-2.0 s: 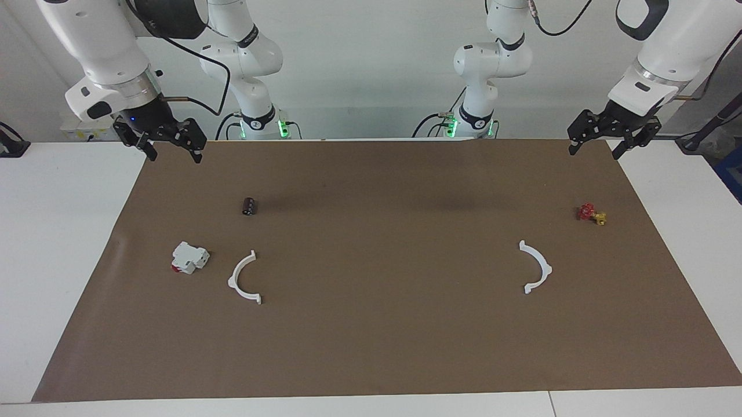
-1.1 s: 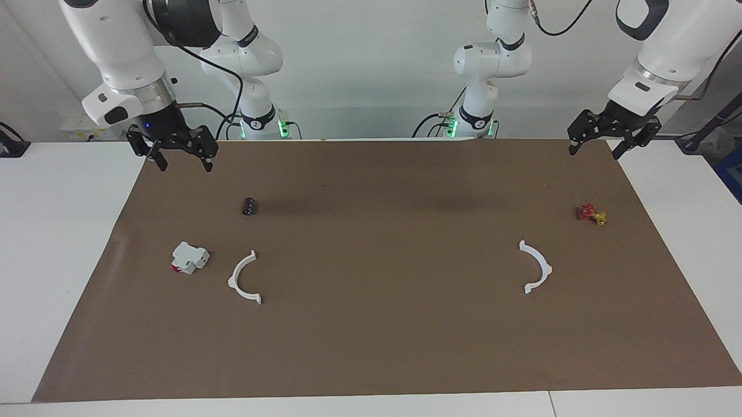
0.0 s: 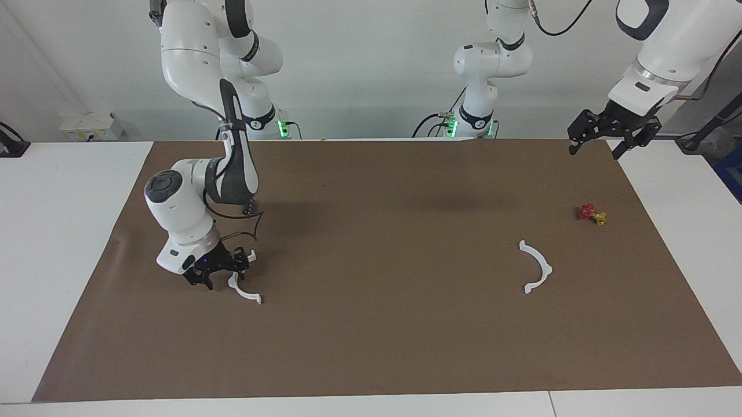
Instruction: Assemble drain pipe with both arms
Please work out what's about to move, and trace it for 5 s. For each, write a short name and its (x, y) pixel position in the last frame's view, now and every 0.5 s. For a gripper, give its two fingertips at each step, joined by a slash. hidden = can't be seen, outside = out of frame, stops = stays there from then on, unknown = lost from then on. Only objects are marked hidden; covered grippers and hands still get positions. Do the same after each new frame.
white half-ring pipe clamp: (243, 277) (243, 277) (266, 268) (323, 253) (363, 242) (370, 242) stops
robot's left gripper: (575, 151)/(616, 154) (575, 151)/(616, 154) (575, 151)/(616, 154) (575, 151)/(616, 154) (575, 151)/(616, 154) (573, 159)/(613, 162) (567, 186)/(606, 188) (557, 221)/(594, 223) (547, 251)/(582, 252) (538, 270)/(571, 272) (537, 271)/(567, 272)
robot's right gripper: (211, 287)/(241, 278) (222, 288)/(235, 284) (231, 285)/(239, 282) (313, 256)/(320, 255) (348, 245)/(355, 245) (358, 244)/(365, 244) (356, 245)/(363, 244) (346, 242)/(374, 241) (275, 230)/(311, 232) (198, 201)/(236, 205) (160, 155)/(200, 158)

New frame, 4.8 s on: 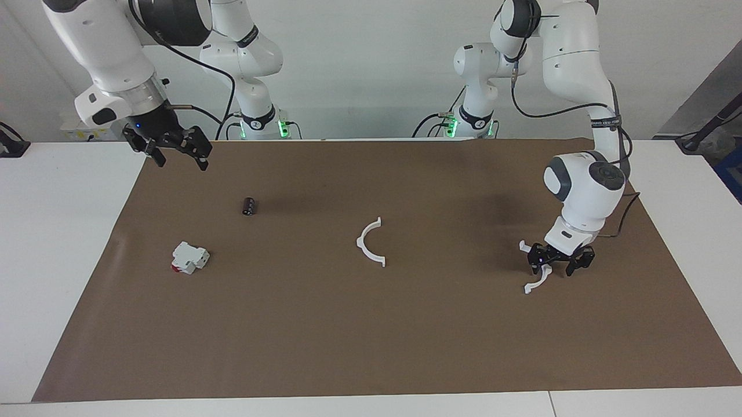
white half-ring pipe clamp: (536, 266) (530, 266) (510, 264) (455, 257) (422, 247) (410, 244) (402, 241) stops
robot's left gripper: (537, 271)/(568, 272) (542, 269)/(554, 270) (522, 268)/(530, 268) (456, 259)/(463, 260) (426, 247)/(433, 247) (416, 243)/(422, 242) (408, 240)/(415, 239) (409, 242)/(416, 241) stops
robot's right gripper: (164, 164)/(204, 168) (162, 155)/(202, 158) (162, 150)/(204, 152) stops

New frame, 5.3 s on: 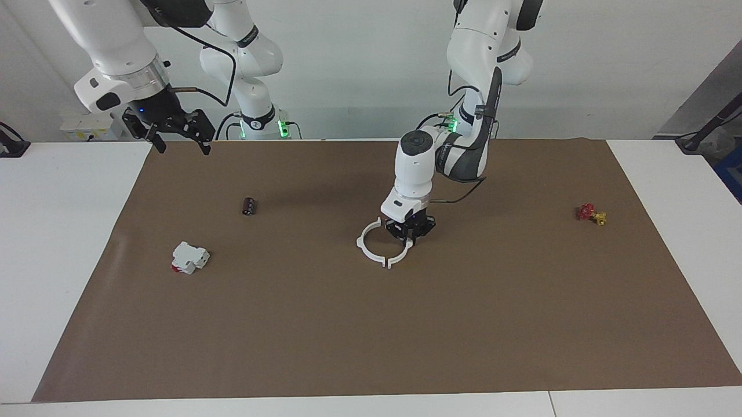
robot's left gripper: (405, 244)/(412, 243) (405, 244)/(412, 243) (400, 241)/(407, 241) (399, 240)/(405, 240) (399, 241)/(406, 240) (399, 242)/(406, 241) (399, 242)/(405, 241) (399, 242)/(405, 241) (388, 240)/(416, 238) (403, 241)/(434, 237) (459, 224)/(494, 222)

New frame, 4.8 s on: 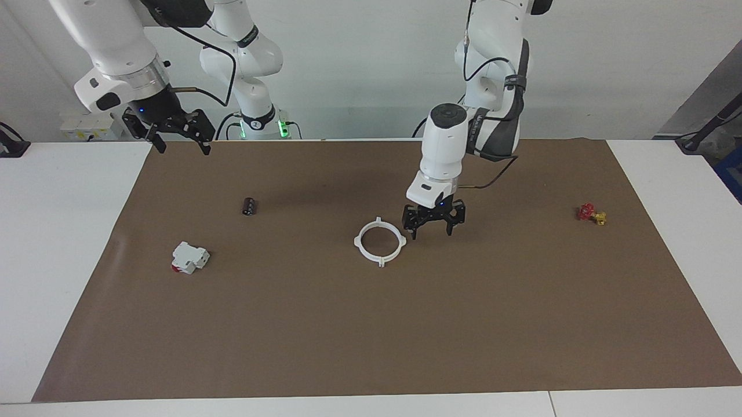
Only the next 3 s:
robot's left gripper: (441, 229)/(475, 226) (490, 216)/(525, 217) (544, 192)/(581, 193) (584, 159)/(625, 160) (592, 154)/(633, 154) (586, 151)/(626, 152) (583, 149)/(624, 150)

